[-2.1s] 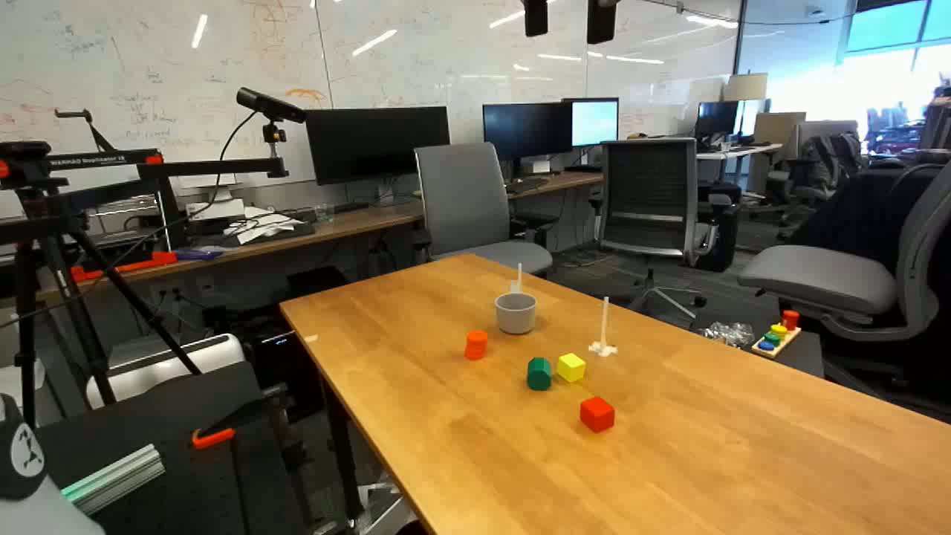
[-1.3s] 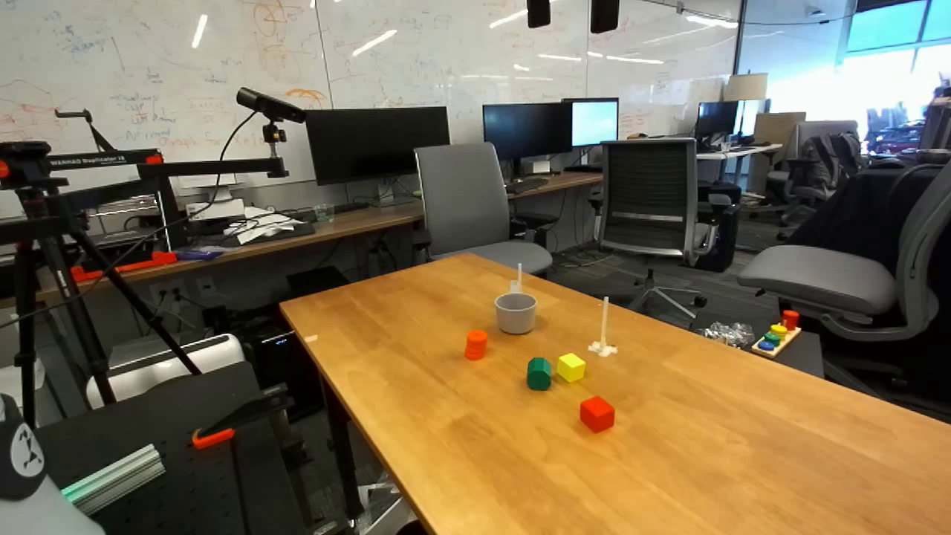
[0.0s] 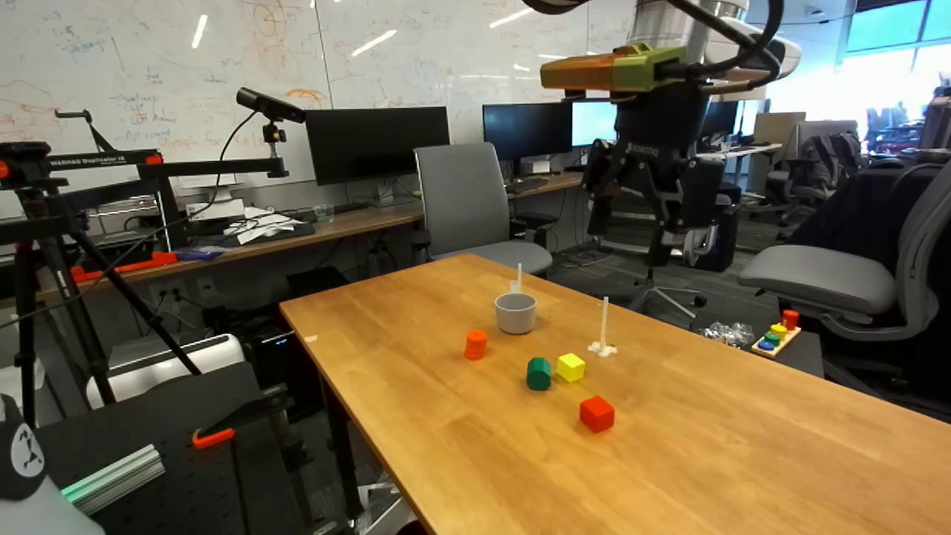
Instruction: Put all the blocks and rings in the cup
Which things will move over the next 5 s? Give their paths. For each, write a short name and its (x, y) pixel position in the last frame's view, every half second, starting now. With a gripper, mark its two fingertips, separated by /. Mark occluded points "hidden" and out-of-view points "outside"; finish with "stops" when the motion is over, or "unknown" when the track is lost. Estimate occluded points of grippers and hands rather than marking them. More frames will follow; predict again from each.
red cube: (597, 415) (597, 415) (597, 415) (597, 415) (597, 415) (597, 415) (597, 415) (597, 405) (598, 356) (596, 309) (561, 288)
gripper: (656, 266)/(598, 238) (654, 289)/(599, 258) (636, 413)/(596, 378) (638, 394)/(597, 369) (625, 393)/(585, 368) (627, 415)/(585, 388) (628, 428)/(584, 400) (618, 434)/(589, 414) (621, 417)/(603, 404) (606, 313)/(590, 303) (561, 266)/(547, 257)

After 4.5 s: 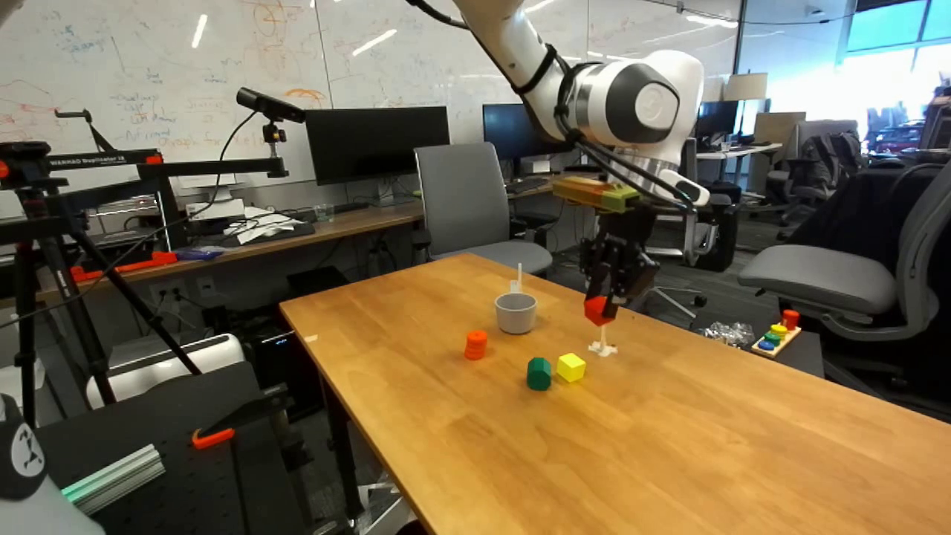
red cube: (599, 311) (563, 290) (528, 269) (513, 283) (514, 292) (517, 312) stops
gripper: (609, 320)/(593, 310) (564, 266)/(550, 257) (535, 277)/(522, 268) (519, 291)/(506, 282) (523, 293)/(509, 282) (554, 294)/(523, 275) (601, 310)/(566, 295) (603, 339)/(568, 321) (600, 371)/(564, 349) (593, 368)/(558, 347) (592, 373)/(556, 351)

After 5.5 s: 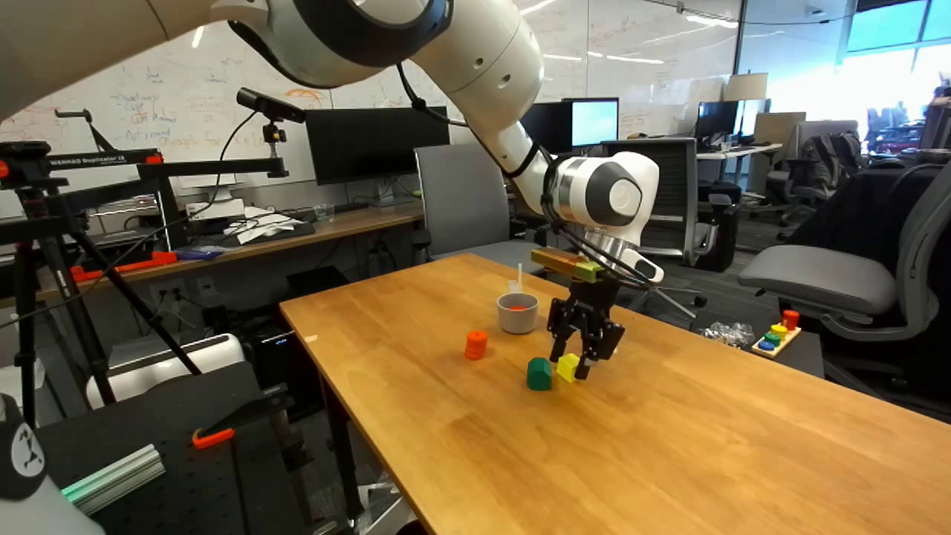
yellow cube: (571, 367) (568, 361) (558, 341) (543, 312) (528, 284) hidden hidden hidden hidden hidden hidden
gripper: (582, 380)/(556, 363) (578, 376)/(563, 366) (560, 339)/(546, 332) (548, 295)/(534, 289) (535, 292)/(522, 286) (523, 302)/(505, 293) (540, 301)/(509, 287) (555, 332)/(523, 314) (544, 361)/(518, 337) (540, 353)/(519, 328) (532, 370)/(523, 336)

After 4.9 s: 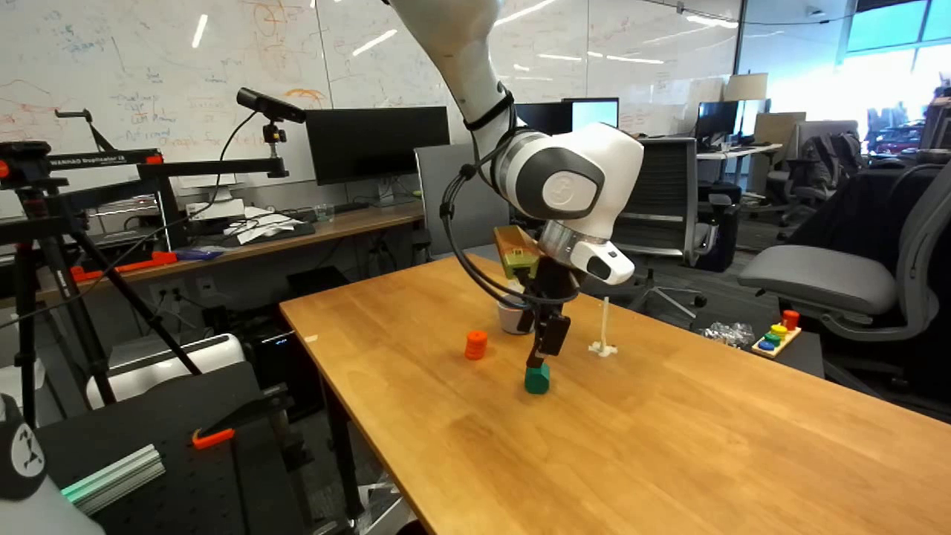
green hexagonal block: (536, 377) (536, 377) (536, 377) (536, 377) (536, 377) (536, 377) (537, 374) (542, 345) (537, 295) (525, 275) (518, 267)
gripper: (533, 367)/(522, 334) (522, 386)/(518, 348) (523, 388)/(515, 352) (530, 387)/(519, 352) (539, 380)/(528, 345) (535, 398)/(525, 362) (530, 398)/(525, 379) (540, 378)/(534, 362) (539, 308)/(531, 295) (522, 282)/(513, 271) (517, 286)/(507, 275)

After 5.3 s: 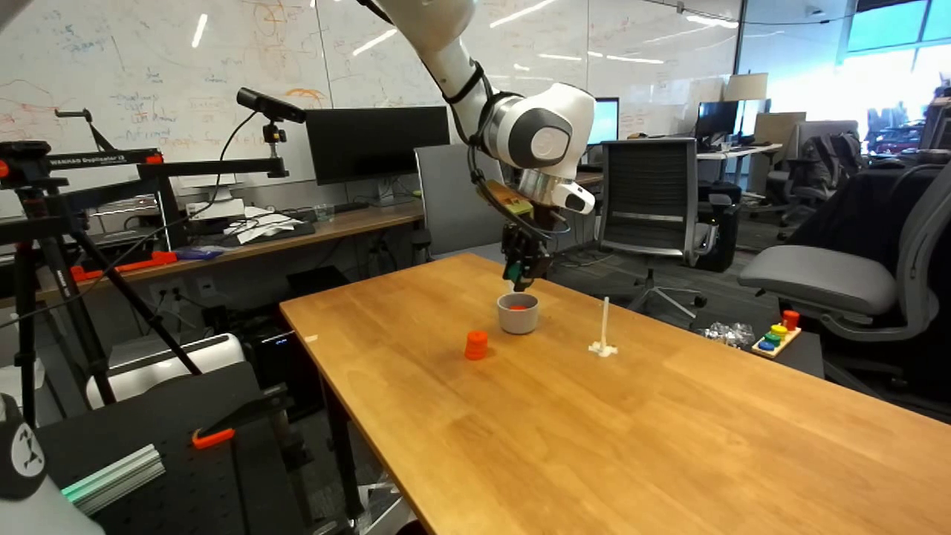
green hexagonal block: (519, 272) (521, 276) (517, 292) (514, 300) stops
gripper: (519, 292)/(509, 281) (523, 297)/(512, 287) (529, 296)/(506, 275) (530, 299)/(508, 278) (531, 307)/(510, 287) (515, 321)/(486, 305) (511, 324)/(477, 311) (503, 330)/(469, 317) (501, 341)/(466, 326) (498, 348)/(462, 332) (496, 356)/(460, 339)

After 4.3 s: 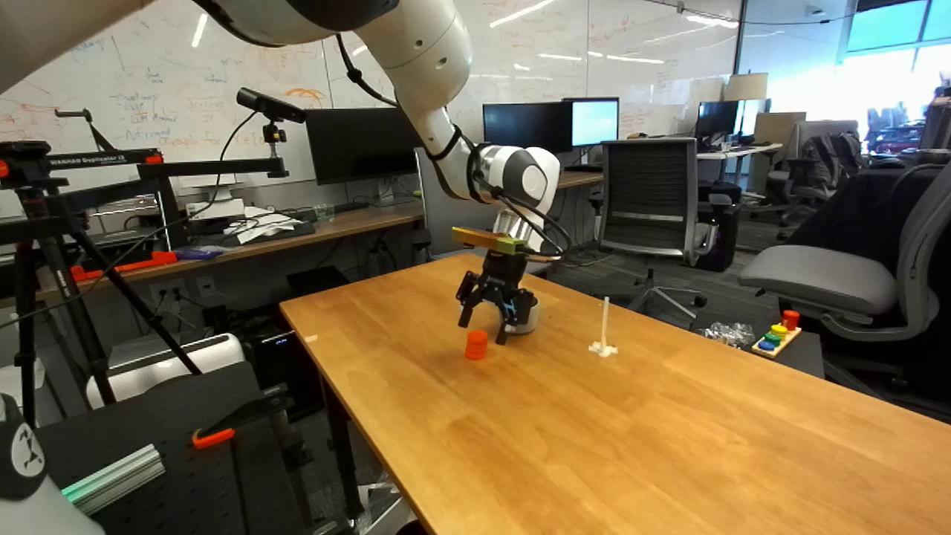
orange ring: (477, 339) (477, 339) (477, 339) (477, 339) (482, 338) (494, 333) (507, 338) (522, 348) stops
orange ring: (475, 343) (475, 343) (475, 343) (476, 343) (481, 343) (492, 340) stops
orange ring: (475, 348) (475, 348) (475, 348) (476, 348) (479, 348) (491, 346) stops
gripper: (500, 344)/(464, 329) (496, 354)/(461, 337) (495, 358)/(459, 341) (495, 359)/(459, 342) (487, 361)/(467, 352) (485, 359)/(484, 358) (494, 363)/(487, 359) (509, 361)/(479, 347) (528, 338)/(489, 324) (521, 334)/(482, 320) (520, 340)/(481, 325)

